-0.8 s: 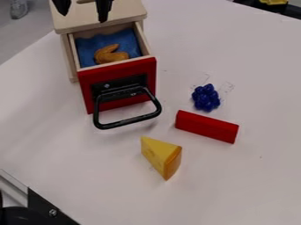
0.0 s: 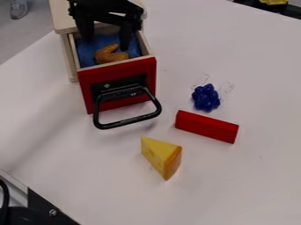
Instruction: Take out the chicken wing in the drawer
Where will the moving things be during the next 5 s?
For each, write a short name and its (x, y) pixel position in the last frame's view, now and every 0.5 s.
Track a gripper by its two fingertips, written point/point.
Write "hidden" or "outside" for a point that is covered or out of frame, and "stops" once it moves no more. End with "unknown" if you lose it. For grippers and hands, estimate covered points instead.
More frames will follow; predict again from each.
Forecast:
toy chicken wing: (111, 54) (111, 54) (109, 56) (105, 58) (100, 52) (87, 24) (47, 43) (8, 63) (4, 76) (8, 88) (13, 100)
black robot gripper: (88, 42)/(124, 50) (93, 54)/(130, 62) (90, 63)/(126, 70) (95, 63)/(116, 68) (91, 57)/(111, 62) (79, 30)/(99, 35) (43, 49)/(57, 53) (7, 67)/(16, 72) (0, 81)/(14, 85) (0, 94)/(22, 97) (0, 108)/(29, 108)

